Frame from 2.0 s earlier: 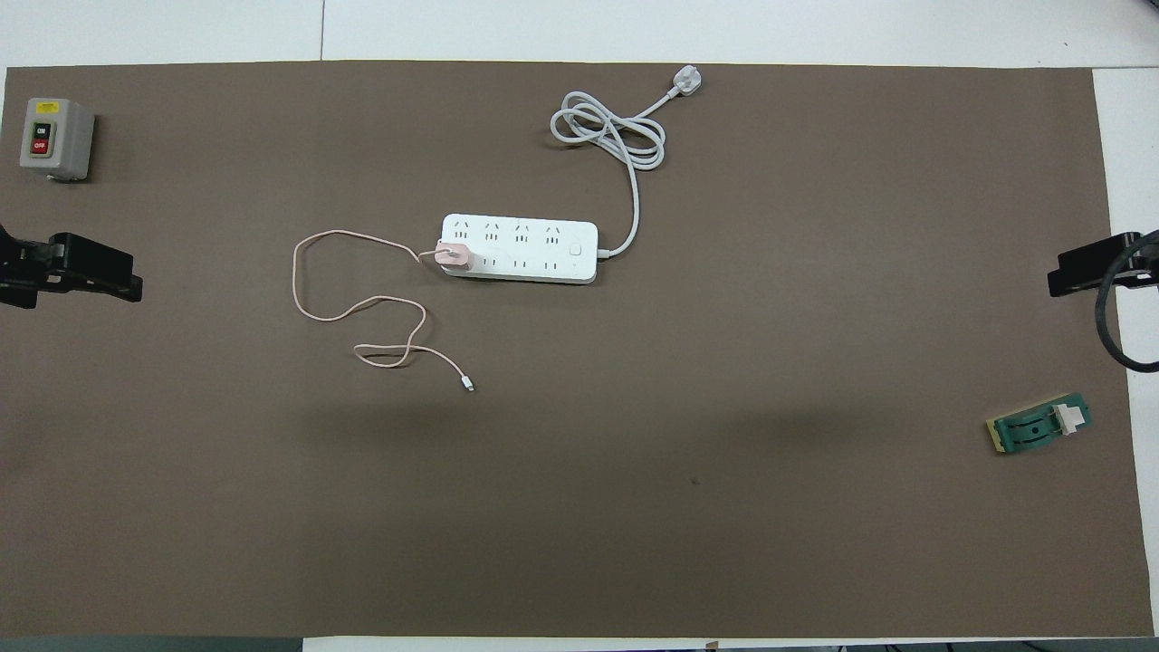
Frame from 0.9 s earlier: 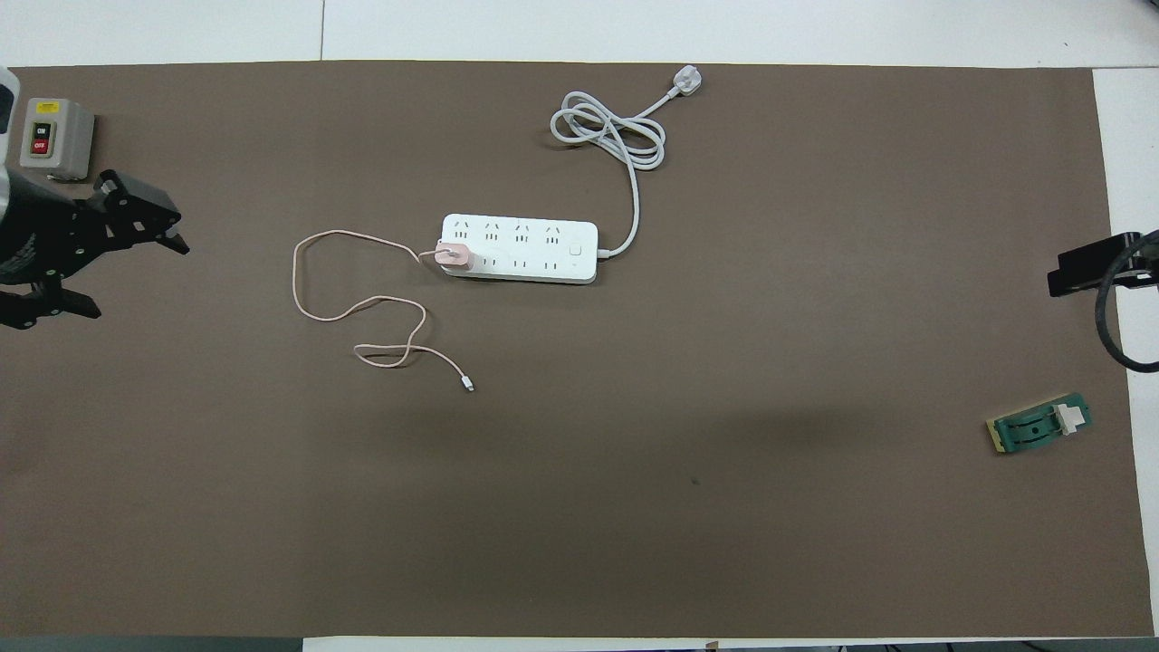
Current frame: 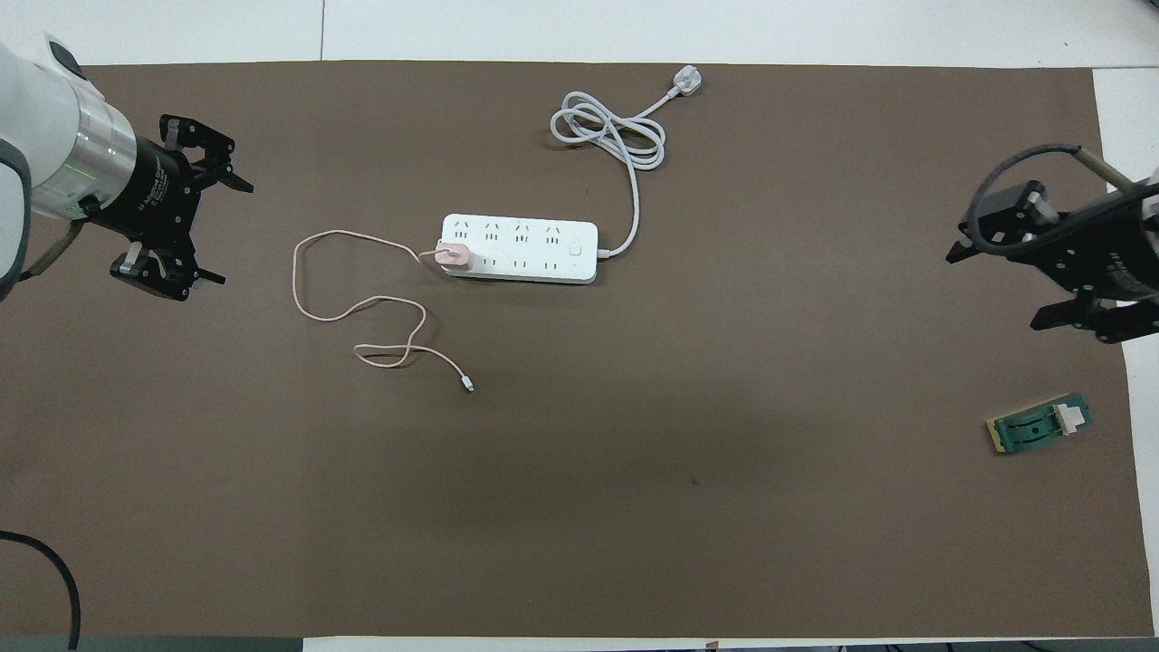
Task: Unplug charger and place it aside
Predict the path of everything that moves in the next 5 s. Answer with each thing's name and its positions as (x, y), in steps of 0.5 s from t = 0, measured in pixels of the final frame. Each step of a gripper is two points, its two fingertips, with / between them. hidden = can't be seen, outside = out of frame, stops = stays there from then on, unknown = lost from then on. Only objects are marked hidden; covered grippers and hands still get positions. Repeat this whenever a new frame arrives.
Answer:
robot's left gripper: (240, 190)/(215, 274) (275, 184)/(257, 266) (292, 188)/(275, 269) (300, 191)/(287, 271) (301, 187)/(292, 265) (322, 192)/(315, 269) (323, 190)/(317, 268) (325, 183)/(321, 260) (343, 179)/(341, 254) (353, 178)/(352, 252) (365, 179)/(366, 251)
robot's right gripper: (1037, 314)/(957, 255) (892, 338)/(860, 252) (752, 310)/(753, 230) (692, 287)/(702, 216) (665, 289)/(673, 221) (621, 259)/(647, 197) (599, 302)/(602, 238) (597, 286)/(592, 222) (591, 282)/(583, 220) (579, 287)/(572, 226) (575, 286)/(568, 225)

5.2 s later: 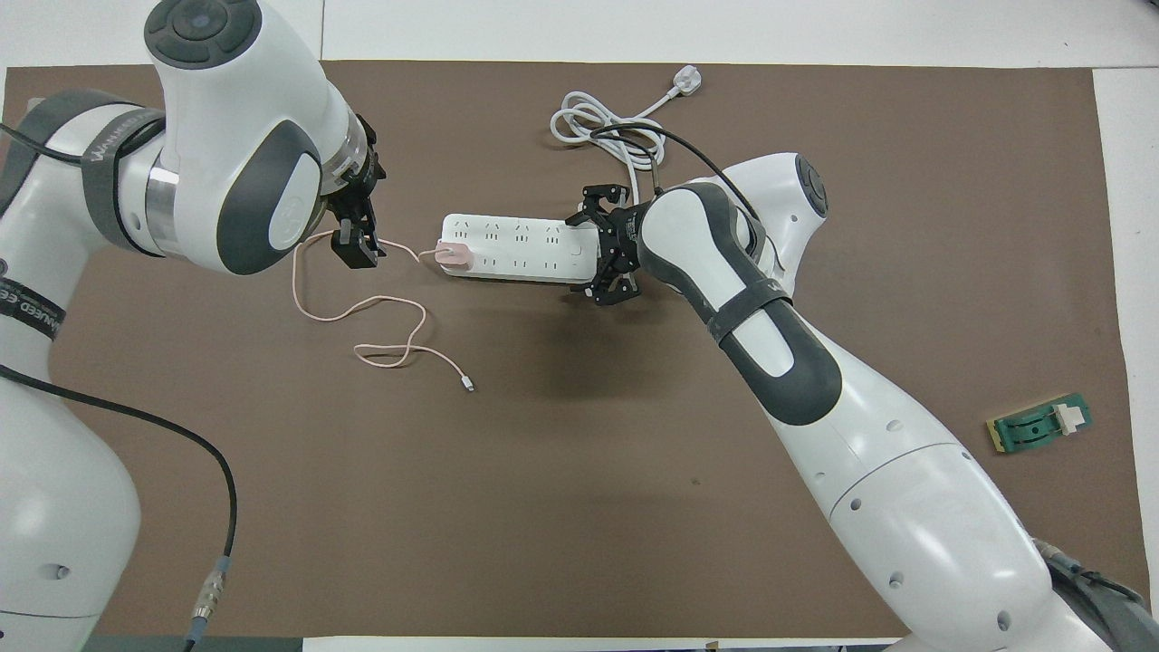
robot's left gripper: (375, 177)/(376, 248) (375, 174)/(377, 245) (382, 177)/(384, 246) (387, 180)/(389, 248) (410, 195)/(414, 260) (430, 204)/(435, 269) (443, 203)/(448, 267) (458, 212)/(461, 275) (456, 228)/(458, 291) stops

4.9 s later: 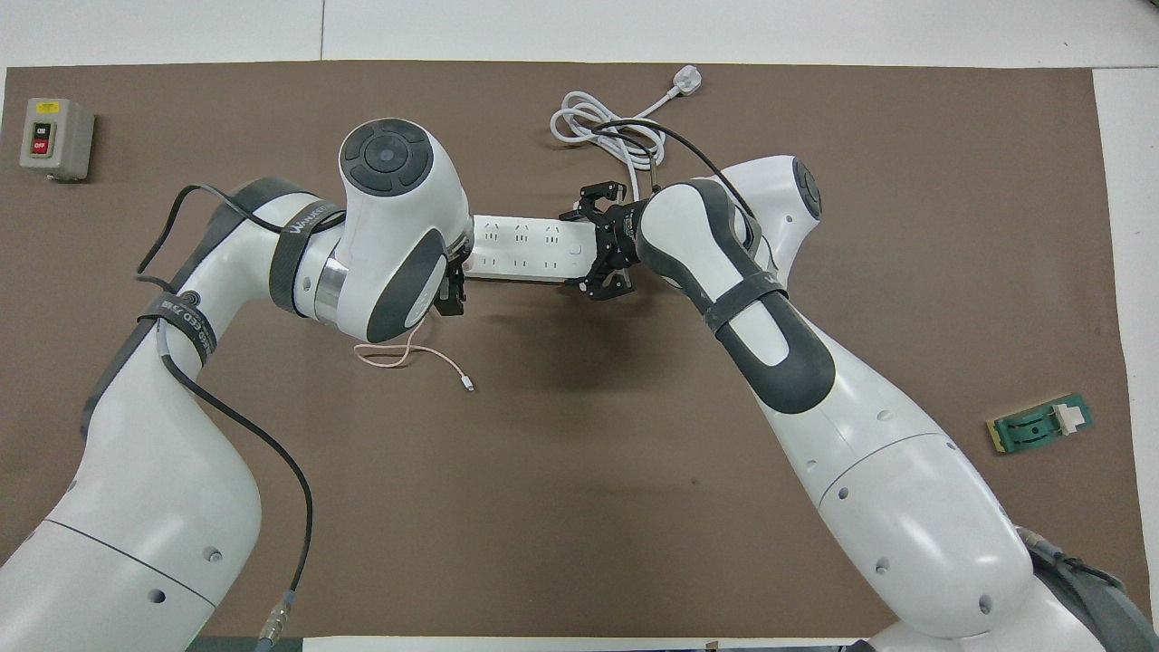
pink charger with cable: hidden hidden (455, 255) (455, 255) (455, 255) (429, 250) (401, 249) (303, 248) (173, 251) (123, 266) (99, 292)
robot's left gripper: (456, 229)/(458, 293) (455, 233)/(457, 296) (454, 245)/(454, 270) (455, 245)/(454, 267) (454, 245)/(453, 266) (429, 238)/(426, 261) (413, 237)/(403, 259) (316, 234)/(292, 250) (179, 245)/(148, 251) (161, 254)/(130, 258) (50, 298)/(15, 301)
robot's right gripper: (569, 279)/(564, 221) (568, 279)/(564, 221) (568, 279)/(563, 221) (568, 279)/(563, 221) (568, 279)/(564, 221) (568, 279)/(563, 221) (570, 281)/(564, 221) (571, 266)/(560, 202) (629, 242)/(604, 177) (775, 241)/(733, 177) (934, 258)/(878, 194)

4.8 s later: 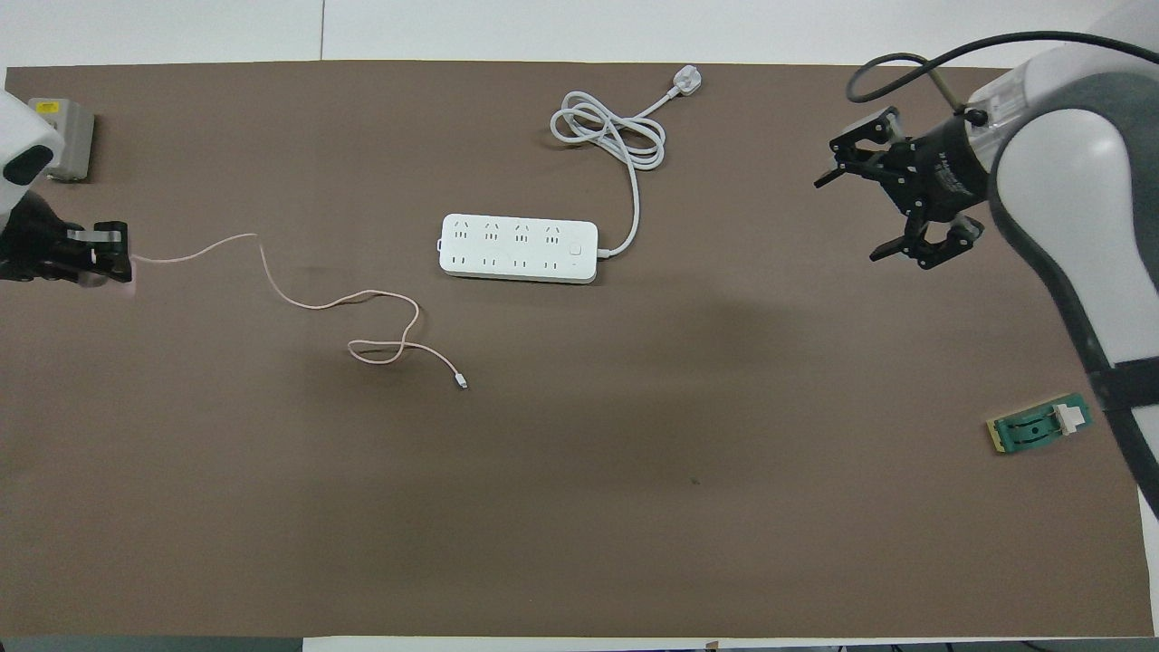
pink charger with cable: (110, 277) (84, 312) (110, 338) (146, 354) (172, 337) (190, 324) (206, 330) stops
robot's left gripper: (119, 272)/(86, 276) (9, 319)/outside (147, 333)/(120, 334) (146, 357)/(128, 356) (174, 336)/(164, 337) (192, 319)/(185, 321) (193, 320)/(175, 327) (151, 305)/(125, 311) (62, 274)/(9, 294) (3, 289)/outside (40, 305)/outside
robot's right gripper: (876, 250)/(826, 184) (962, 259)/(896, 205) (1023, 264)/(939, 235) (1044, 282)/(953, 261) (1094, 268)/(999, 263) (1082, 258)/(987, 257) (1117, 260)/(1022, 258) stops

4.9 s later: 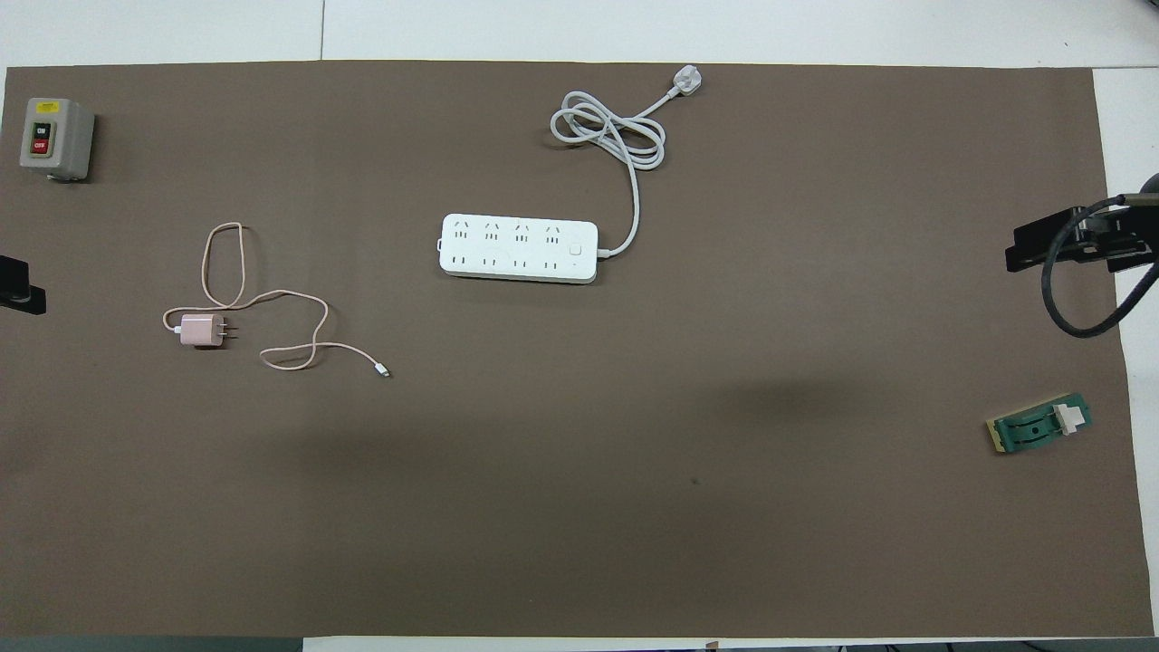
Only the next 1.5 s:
robot's left gripper: (30, 302)/outside (63, 296)/outside (117, 289)/(13, 298) (133, 264)/(33, 270)

